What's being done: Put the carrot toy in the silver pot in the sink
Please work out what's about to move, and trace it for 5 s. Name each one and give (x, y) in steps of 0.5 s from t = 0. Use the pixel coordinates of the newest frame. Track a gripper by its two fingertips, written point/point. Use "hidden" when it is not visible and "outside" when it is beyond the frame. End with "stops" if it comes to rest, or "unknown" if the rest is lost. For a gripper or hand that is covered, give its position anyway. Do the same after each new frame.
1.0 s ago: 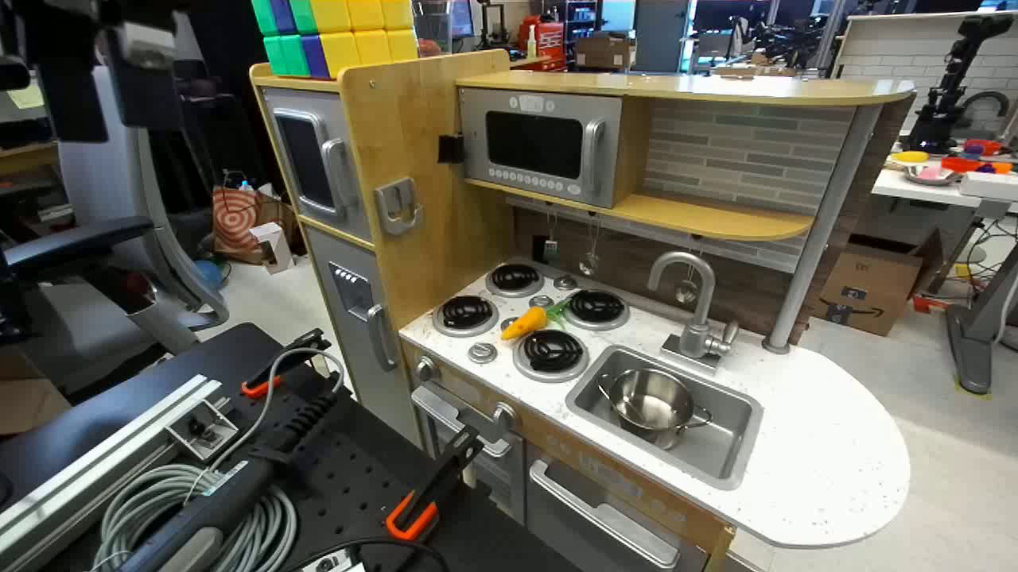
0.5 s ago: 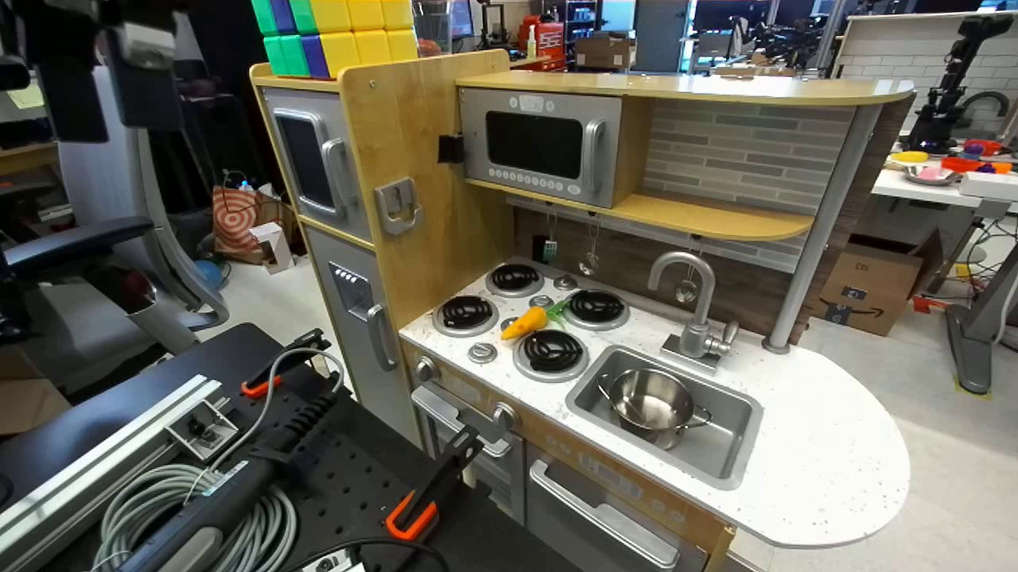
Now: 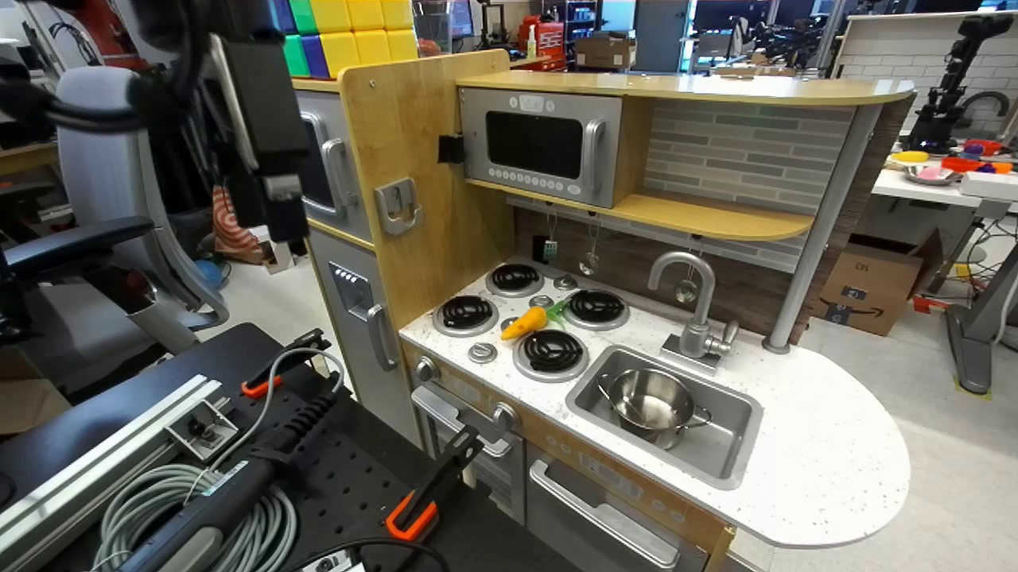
gripper: (288, 234)/(254, 224) (428, 301)/(401, 271) (479, 288)/(452, 258) (488, 290)/(466, 259) (524, 326)/(509, 295) (530, 352)/(511, 336) (552, 324)/(532, 310) (543, 329)/(526, 305) (531, 333)/(515, 306) (534, 334)/(522, 315) (537, 323)/(534, 318)

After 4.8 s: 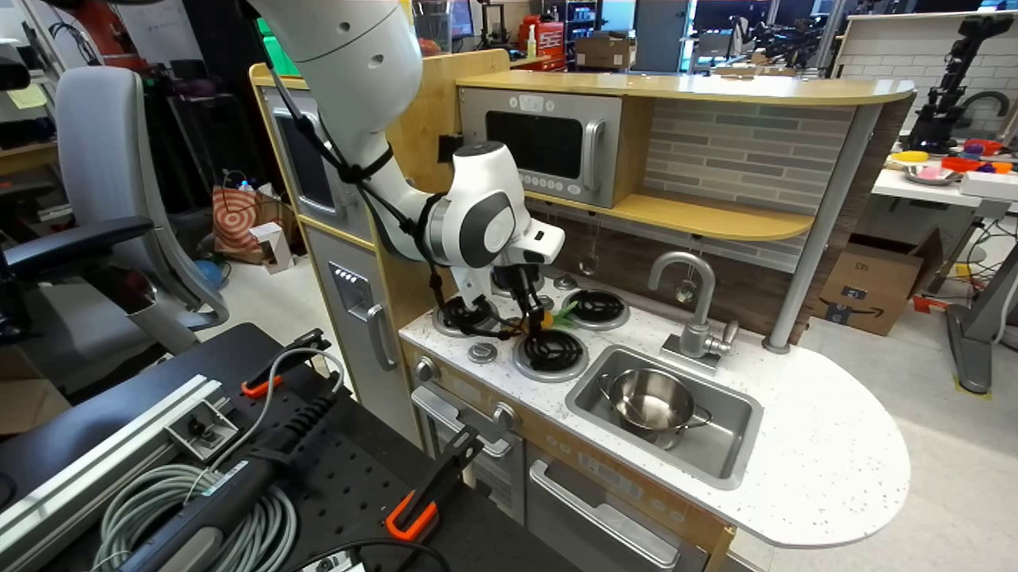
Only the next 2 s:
orange carrot toy: (539, 323) (556, 323) (590, 350) (626, 380) (662, 410)
gripper: (537, 328)/(531, 318) (547, 323)/(545, 320) (629, 349)/(629, 346) (635, 360)/(634, 348) (599, 358)/(590, 335)

